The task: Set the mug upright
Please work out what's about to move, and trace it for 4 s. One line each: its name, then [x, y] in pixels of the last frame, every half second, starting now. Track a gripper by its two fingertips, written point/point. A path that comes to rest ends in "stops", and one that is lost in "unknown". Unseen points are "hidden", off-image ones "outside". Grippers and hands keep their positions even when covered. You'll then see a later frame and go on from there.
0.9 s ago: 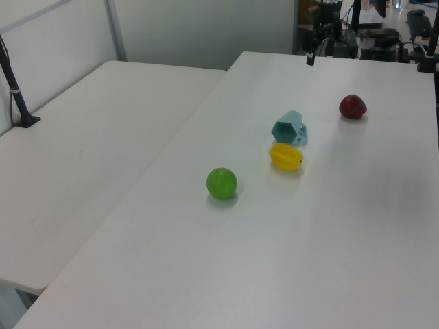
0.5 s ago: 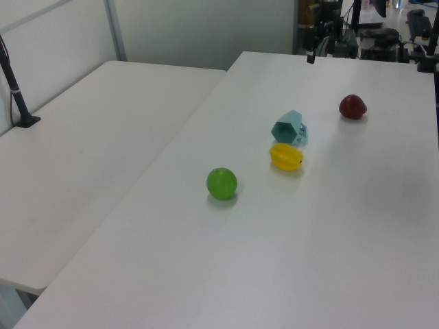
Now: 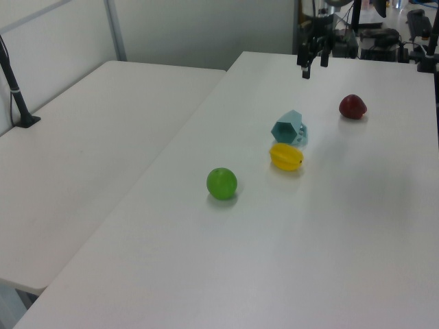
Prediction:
light blue faceted mug: [289, 128] [289, 128] [289, 128] [290, 128] [289, 124] [287, 116] [286, 115] [286, 125] [286, 127]
robot gripper: [306, 78]/[324, 66] [292, 108]/[309, 89] [287, 120]/[303, 99] [286, 126]/[297, 108] [286, 123]/[293, 112] [286, 111]/[293, 102] [286, 104]/[295, 96] [284, 114]/[294, 106] [284, 114]/[296, 108]

